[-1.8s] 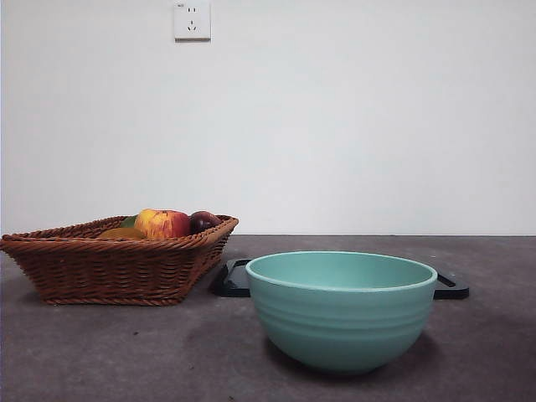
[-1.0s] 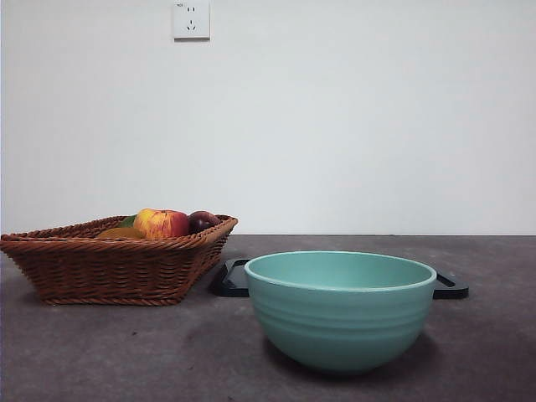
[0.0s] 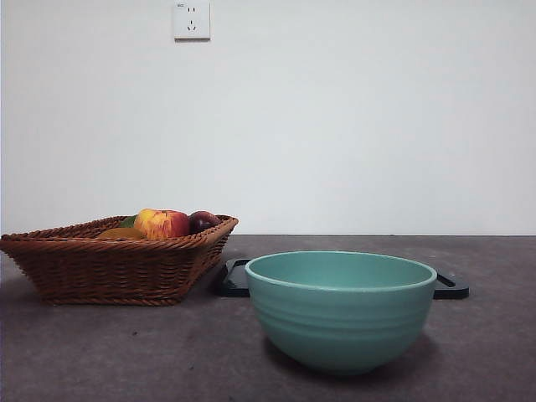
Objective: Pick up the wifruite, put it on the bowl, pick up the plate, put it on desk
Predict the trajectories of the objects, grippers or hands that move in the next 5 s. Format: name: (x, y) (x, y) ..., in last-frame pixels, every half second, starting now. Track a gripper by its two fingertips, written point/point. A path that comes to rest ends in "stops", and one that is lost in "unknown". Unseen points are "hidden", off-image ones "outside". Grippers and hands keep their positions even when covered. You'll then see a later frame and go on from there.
brown kiwifruit: (122, 247) (122, 247) (122, 247) (122, 247) (122, 247) (122, 247) (122, 247) (126, 222) (167, 143) (262, 144) (334, 280)
left gripper: outside outside outside outside outside (77, 182)/(148, 167) (95, 243)/(156, 237) (102, 220)/(151, 219) (142, 137)/(201, 133) (233, 143)/(301, 136) (308, 276)/(375, 288)

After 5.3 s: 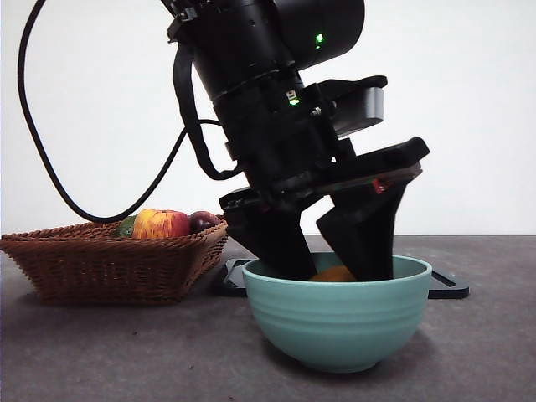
brown kiwifruit: (343, 301) (347, 303) (347, 303) (347, 303) (347, 303) (347, 303) (347, 303) (347, 303) (337, 293) hidden (338, 237)
teal bowl: (337, 310) (339, 310) (341, 310) (341, 310) (341, 310) (341, 310) (341, 310) (341, 310) (327, 298) (344, 198) (330, 240)
left gripper: (313, 293)/(381, 300) (338, 209)/(415, 199) outside (57, 6)/(96, 0) outside outside outside outside outside outside outside
right gripper: outside outside outside outside outside (507, 45)/(534, 71) (450, 147)/(480, 162) (378, 279)/(407, 280) (371, 272)/(382, 273) (383, 181)/(391, 183) (363, 229)/(372, 231)

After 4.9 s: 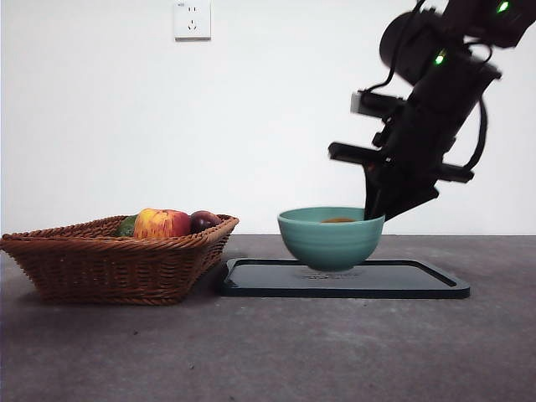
teal bowl: (331, 237) (326, 253) stops
left gripper: outside outside outside outside outside outside outside outside (111, 28)/(147, 0) (225, 60)/(264, 16) (271, 124)/(307, 100)
right gripper: (366, 226)/(372, 228) (354, 236)/(372, 239) (373, 103)/(404, 112) outside outside outside outside outside outside outside outside

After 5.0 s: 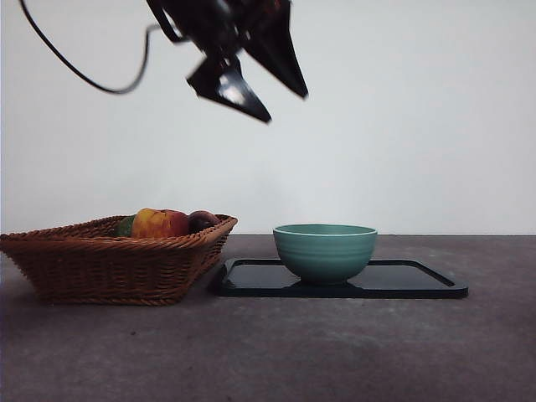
brown kiwifruit: hidden hidden hidden hidden hidden hidden hidden (330, 254) hidden (336, 171) (322, 116)
left gripper: (270, 121)/(306, 97) (292, 174)/(327, 162) (310, 207)/(344, 203) (316, 232)/(348, 230) (320, 245)/(351, 243) (322, 247)/(350, 246) (325, 248)/(353, 246) (322, 250)/(349, 248) (328, 228)/(353, 226) (319, 163)/(351, 158) (302, 111)/(338, 100)

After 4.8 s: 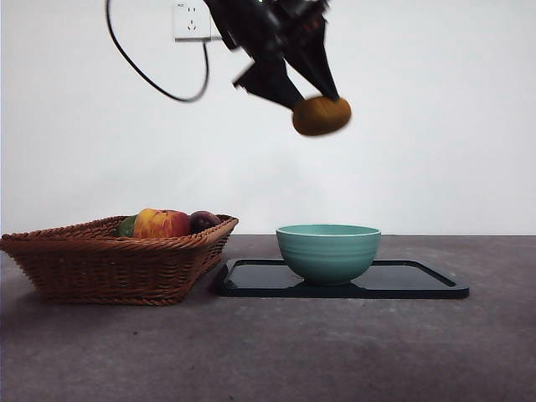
brown kiwifruit: (322, 116) hidden hidden (166, 50) (144, 154) (131, 221) (127, 254) (132, 255) stops
left gripper: (302, 111)/(338, 100) outside outside (145, 42)/(190, 41) (124, 144)/(168, 143) (114, 212)/(156, 214) (108, 244)/(147, 245) (109, 245)/(162, 245) (108, 186)/(162, 181) (107, 90)/(159, 68) outside

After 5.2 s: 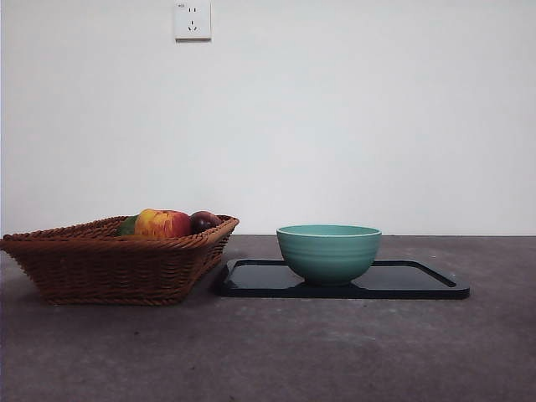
teal bowl: (329, 253) (329, 253) (329, 253) (329, 253) (329, 253) (325, 249) (337, 168) (362, 109) (361, 227) (346, 294) (343, 309)
right gripper: outside outside outside (440, 59)/(486, 91) (376, 171)/(419, 188) (355, 230)/(374, 235) (377, 161)/(383, 164) (406, 102)/(414, 105) (402, 208)/(412, 212) (390, 268)/(400, 271) (368, 240)/(410, 249)

